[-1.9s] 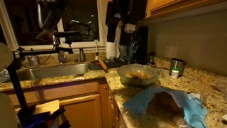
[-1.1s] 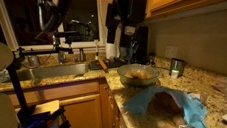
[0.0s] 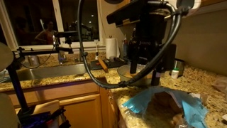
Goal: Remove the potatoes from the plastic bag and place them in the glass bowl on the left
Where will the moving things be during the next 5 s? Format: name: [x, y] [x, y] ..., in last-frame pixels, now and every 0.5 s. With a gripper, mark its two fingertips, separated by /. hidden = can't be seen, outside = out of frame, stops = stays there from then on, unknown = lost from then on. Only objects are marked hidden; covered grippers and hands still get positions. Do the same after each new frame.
blue and clear plastic bag: [165, 108] [165, 108] [165, 108] [165, 108] [165, 108] [166, 108] [166, 108] [166, 109] [173, 110] [180, 111] [181, 112]
oval brown potato: [174, 105] [174, 105] [174, 105] [174, 105] [174, 105] [174, 105] [174, 105] [174, 107] [182, 112] [189, 116] [188, 116]
light brown potato: [179, 119] [179, 119] [179, 119] [179, 119] [179, 119] [179, 119] [179, 119] [181, 121] [186, 122] [191, 122] [191, 123]
large brown potato: [163, 99] [163, 99] [163, 99] [163, 99] [163, 99] [163, 99] [163, 99] [164, 101] [171, 104] [179, 107] [179, 108]
black robot gripper: [133, 73]/[155, 85] [133, 73]/[155, 85] [137, 78]/[158, 91] [145, 89]/[167, 103] [148, 95]/[171, 110] [148, 99]/[171, 114] [149, 103]/[172, 117] [150, 111]/[177, 121] [162, 111]/[191, 124] [174, 110]/[204, 126] [175, 113]/[203, 127]

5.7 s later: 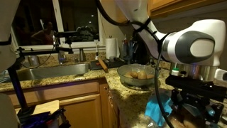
blue and clear plastic bag: [181, 112] [180, 112] [173, 111] [163, 110] [160, 109] stops
oval brown potato: [187, 117] [183, 116] [174, 111] [164, 107] [159, 106] [158, 105] stops
light brown potato: [191, 123] [189, 121] [181, 118] [172, 116] [167, 115] stops
large brown potato: [178, 108] hidden hidden hidden hidden [156, 98] stops
black robot gripper: [176, 117]/[203, 127] [178, 117]/[199, 127] [172, 114]/[191, 126] [163, 112]/[182, 124] [155, 107]/[175, 119] [148, 96]/[170, 108] [147, 96]/[170, 109] [148, 99]/[170, 112] [150, 101]/[171, 113] [151, 100]/[172, 111] [150, 100]/[168, 111]

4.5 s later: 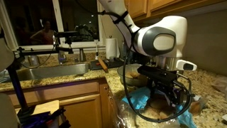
oval brown potato: [158, 104] [157, 105] [156, 105] [155, 106] [157, 107] [159, 109] [159, 110] [156, 112] [156, 107] [155, 99] [153, 84]
light brown potato: [167, 115] [167, 115] [168, 115] [169, 115] [171, 116] [174, 117] stops
black robot gripper: [151, 100]/[172, 111] [150, 100]/[168, 111] [148, 101]/[164, 112] [148, 102]/[162, 112] [149, 103]/[164, 114] [151, 105]/[166, 115] [151, 106]/[166, 116] [147, 108]/[163, 118] [147, 102]/[162, 111] [146, 94]/[160, 101] [145, 80]/[158, 86]

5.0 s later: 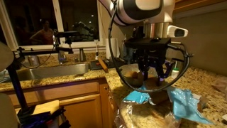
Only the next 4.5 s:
oval brown potato: [153, 84] [151, 74] [146, 68] [142, 68] [134, 61] [131, 64] [130, 73] [124, 70] stops
black robot gripper: [145, 80]/[158, 86] [144, 73]/[158, 76] [141, 67]/[154, 70] [137, 66]/[148, 69] [131, 60]/[139, 62] [125, 53]/[137, 55] [134, 57]/[154, 62] [151, 64]/[176, 72] [152, 66]/[175, 75] [152, 66]/[175, 75]

